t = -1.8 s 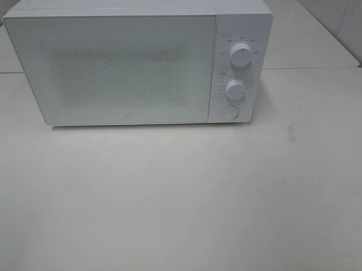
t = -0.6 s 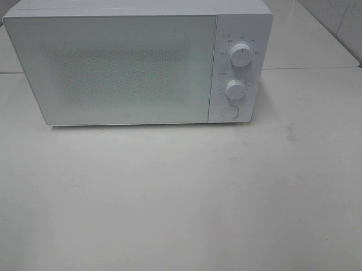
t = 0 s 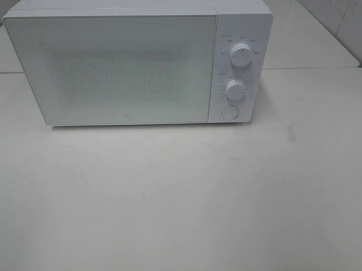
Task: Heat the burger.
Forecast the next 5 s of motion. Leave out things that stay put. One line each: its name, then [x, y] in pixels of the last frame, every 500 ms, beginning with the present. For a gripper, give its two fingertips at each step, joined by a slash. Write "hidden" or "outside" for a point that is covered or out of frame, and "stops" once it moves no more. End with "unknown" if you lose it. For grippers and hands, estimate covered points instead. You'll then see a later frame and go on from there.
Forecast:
black robot gripper: outside outside outside [338, 60]/[335, 72] [309, 77]/[307, 85] [268, 109]/[272, 108] [233, 122]/[238, 120] [233, 123]/[237, 124] [241, 121]/[244, 126] [244, 120]/[246, 126] [240, 118]/[242, 123]

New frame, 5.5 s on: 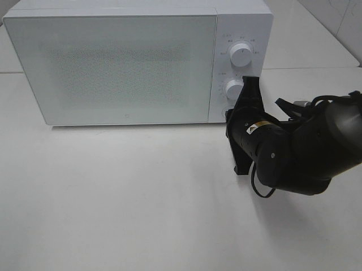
white microwave door: [117, 69] [117, 69] [117, 69] [117, 69] [117, 69] [117, 69] [117, 69] [116, 76] [95, 106] [78, 122] [74, 125]

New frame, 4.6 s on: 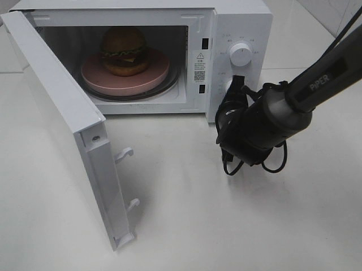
black robot gripper: [227, 108]/[228, 113] [223, 110]/[225, 116] [219, 131]/[223, 134] [228, 147]/[240, 156] [258, 162]/[287, 173] [275, 164]/[283, 160] [276, 177]/[258, 130] [254, 159]/[237, 114] [224, 135]/[211, 99] [186, 118]/[175, 84] [162, 115]/[154, 83]

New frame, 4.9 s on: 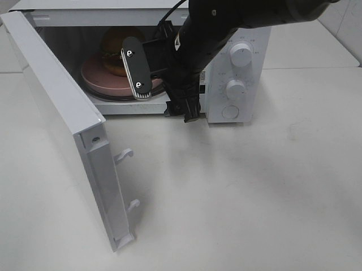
pink plate: [125, 72] [125, 72] [125, 72] [125, 72] [125, 72] [130, 73] [134, 75] [131, 81] [132, 88] [137, 96] [155, 101]
burger: [124, 51] [124, 51] [124, 51] [124, 51] [124, 51] [129, 52] [134, 53] [129, 56] [128, 62] [131, 71] [150, 73]
black robot gripper: [166, 115]/[158, 82] [152, 116]/[145, 84] [140, 108]/[135, 80] [137, 100]/[135, 76] [136, 97]/[135, 85] [138, 97]/[137, 88] [139, 97]/[139, 90] [145, 103]/[145, 96] [158, 106]/[158, 99] [173, 112]/[173, 105] [196, 117]/[196, 110]

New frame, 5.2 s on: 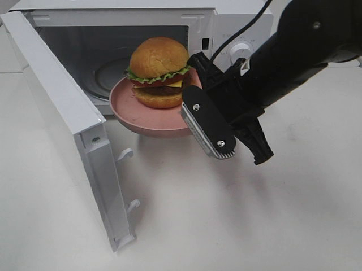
pink plate: [164, 102] [191, 106] [233, 116] [286, 131] [335, 140] [361, 130] hidden hidden hidden hidden hidden
burger: [159, 73] [188, 71] [232, 79] [285, 92] [334, 100] [361, 90] hidden hidden hidden hidden hidden
black robot gripper: [205, 119]/[205, 112] [230, 142]/[226, 133] [270, 164]/[264, 153] [320, 187]/[314, 173] [360, 204]/[354, 189] outside outside outside outside [361, 178]/[361, 167] [357, 180]/[358, 169]

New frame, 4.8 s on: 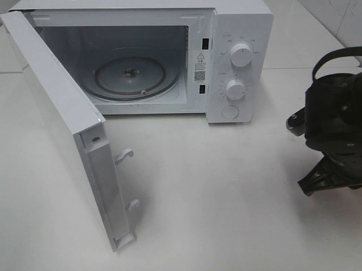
black robot gripper: [361, 178]/[361, 167] [350, 182]/[353, 172] [341, 185]/[350, 174] [323, 189]/[348, 181] [326, 180]/[348, 189] [347, 168]/[358, 181] outside outside outside outside outside

